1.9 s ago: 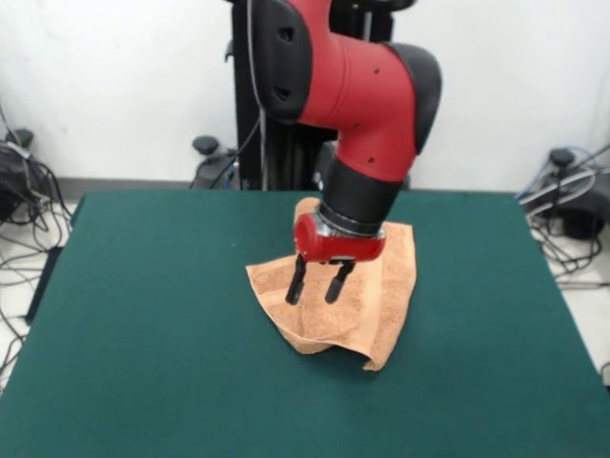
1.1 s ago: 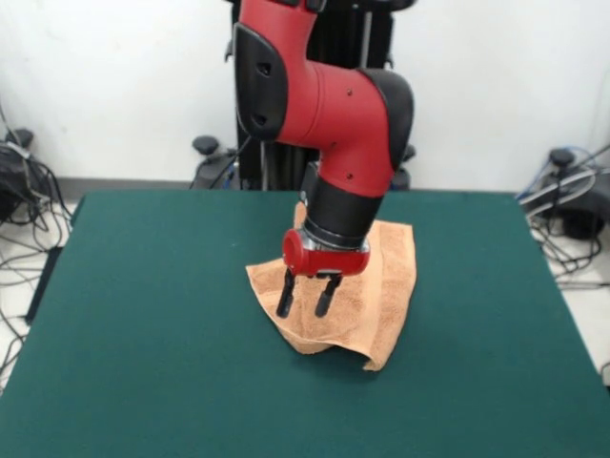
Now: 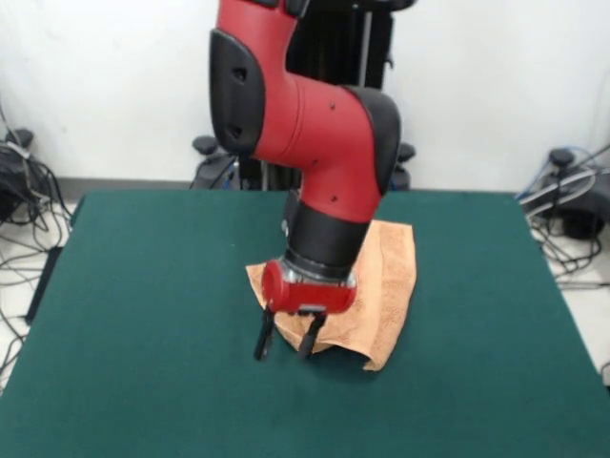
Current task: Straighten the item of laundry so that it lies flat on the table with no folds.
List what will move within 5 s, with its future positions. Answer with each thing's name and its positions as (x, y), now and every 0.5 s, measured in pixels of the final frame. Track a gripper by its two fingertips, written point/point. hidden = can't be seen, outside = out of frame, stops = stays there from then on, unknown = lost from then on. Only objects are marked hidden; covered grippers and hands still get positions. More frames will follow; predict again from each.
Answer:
orange towel: (339, 282) (339, 282) (339, 282) (339, 282) (339, 282) (339, 282) (339, 282) (339, 283) (339, 286) (339, 288) (335, 296)
gripper: (301, 364)/(271, 365) (278, 396)/(248, 398) (270, 391)/(242, 392) (272, 356)/(242, 356) (283, 322)/(252, 320) (332, 305)/(306, 306) (370, 308)/(350, 311) (361, 345)/(342, 348) (351, 358)/(330, 360) (348, 359)/(327, 361) (328, 373)/(302, 374)

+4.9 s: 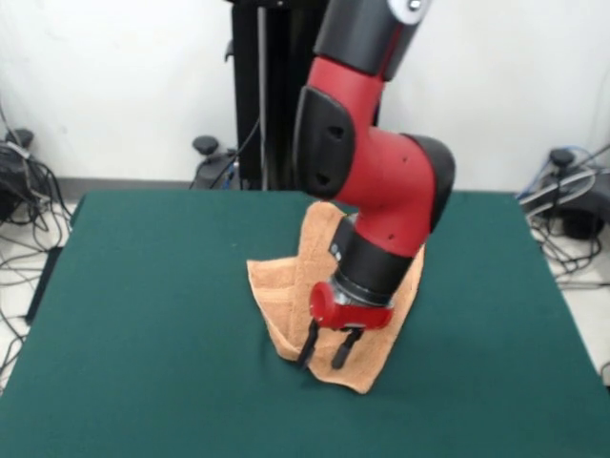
orange towel: (336, 293) (331, 308) (331, 309) (329, 313) (318, 326) (308, 335) stops
gripper: (339, 366)/(315, 367) (312, 385)/(284, 384) (312, 386)/(283, 385) (308, 387)/(279, 386) (272, 400)/(241, 399) (239, 406)/(207, 405) (226, 400)/(195, 400) (243, 353)/(211, 351) (264, 297)/(232, 294) (290, 291)/(258, 289) (355, 293)/(327, 294)

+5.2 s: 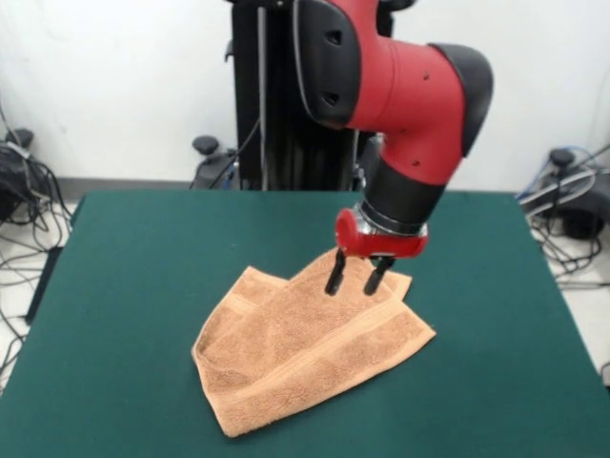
gripper: (366, 293)/(339, 294) (355, 294)/(329, 295) (354, 289)/(330, 290) (376, 268)/(354, 267) (333, 286)/(314, 281) (306, 294)/(287, 288) (340, 291)/(322, 285) (382, 288)/(364, 280) (377, 284)/(361, 277) (347, 275)/(332, 269) (348, 270)/(332, 264)

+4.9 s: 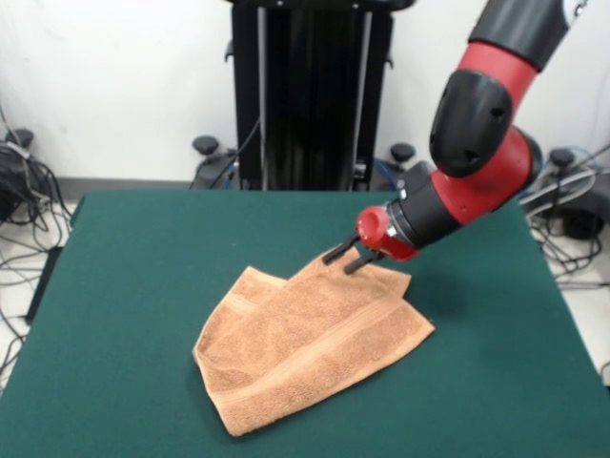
gripper: (346, 271)/(330, 265) (364, 261)/(348, 255) (369, 258)/(354, 251) (362, 258)/(347, 251) (357, 259)/(342, 253) (357, 257)/(343, 251) (367, 250)/(353, 245) (353, 255)/(341, 250) (346, 259)/(334, 254) (346, 261)/(333, 254) (365, 264)/(352, 256)

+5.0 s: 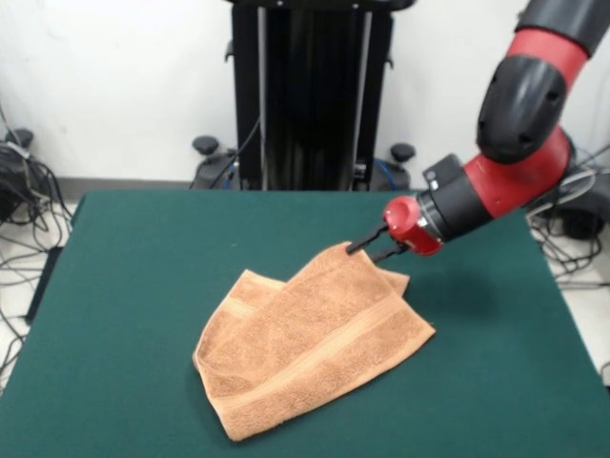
orange towel: (305, 338) (305, 338) (305, 338) (305, 338) (305, 338) (305, 338) (305, 338) (305, 338) (304, 339) (302, 341) (297, 347)
gripper: (364, 264)/(351, 256) (380, 265)/(367, 257) (382, 281)/(370, 274) (377, 283)/(365, 276) (389, 271)/(376, 263) (388, 262)/(376, 253) (370, 261)/(359, 253) (358, 264)/(347, 257) (356, 264)/(347, 257) (350, 271)/(342, 264) (338, 277)/(332, 270)

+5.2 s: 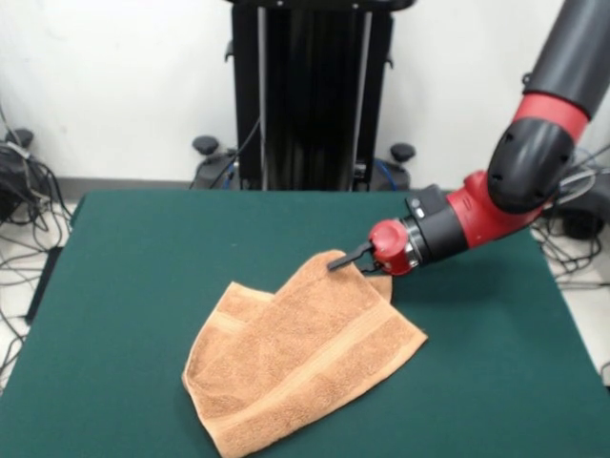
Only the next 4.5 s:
orange towel: (295, 350) (295, 353) (297, 356) (299, 361) (299, 362) (297, 361) (296, 361) (300, 357) (323, 347) (350, 330)
gripper: (336, 279)/(330, 273) (339, 281)/(334, 274) (352, 283)/(347, 276) (360, 288)/(356, 280) (361, 290)/(357, 283) (351, 286)/(351, 286) (349, 287)/(349, 287) (359, 275)/(359, 275) (383, 250)/(383, 250) (399, 215)/(399, 215)

